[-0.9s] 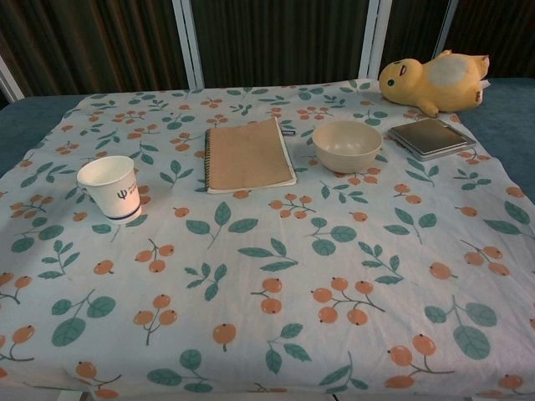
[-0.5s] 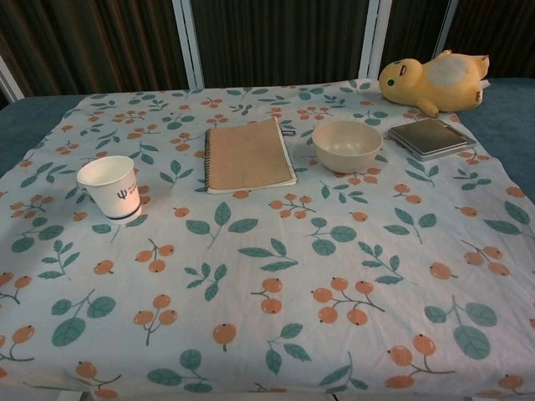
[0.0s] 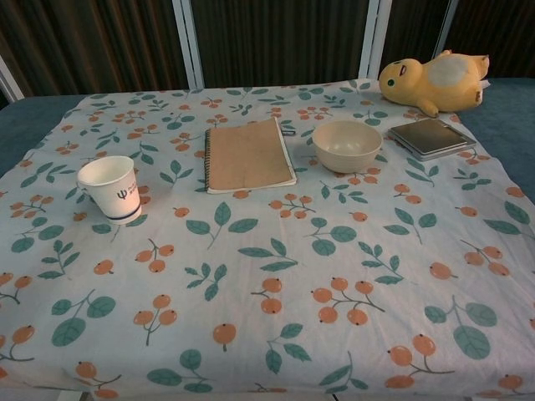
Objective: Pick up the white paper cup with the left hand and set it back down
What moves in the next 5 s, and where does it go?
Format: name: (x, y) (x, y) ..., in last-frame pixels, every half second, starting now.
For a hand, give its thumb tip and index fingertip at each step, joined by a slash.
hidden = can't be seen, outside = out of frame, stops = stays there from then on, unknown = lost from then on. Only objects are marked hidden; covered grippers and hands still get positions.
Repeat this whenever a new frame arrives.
white paper cup: (112, 190) (112, 190) (112, 190) (112, 190) (117, 187) (129, 179) (159, 173) (154, 186) (156, 183) stops
left robot hand: outside (72, 155)/(123, 81) (93, 190)/(149, 133) (95, 206)/(151, 162) (101, 200)/(148, 165) (116, 186)/(149, 160) (146, 179)/(166, 153) (138, 197)/(154, 155) (134, 190)/(166, 135) (145, 185)/(193, 135) (161, 204)/(209, 160)

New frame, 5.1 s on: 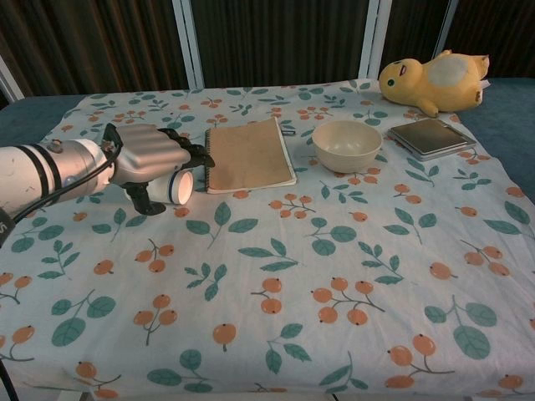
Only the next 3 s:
white paper cup: (158, 180) (158, 180) (154, 174) (157, 160) (137, 160) (136, 176) (136, 182)
left robot hand: (165, 208)/(212, 165) (159, 206)/(200, 173) (162, 190)/(191, 169) (166, 162)/(185, 133) (136, 150)/(147, 121) (129, 153)/(139, 122) (69, 156)/(83, 97)

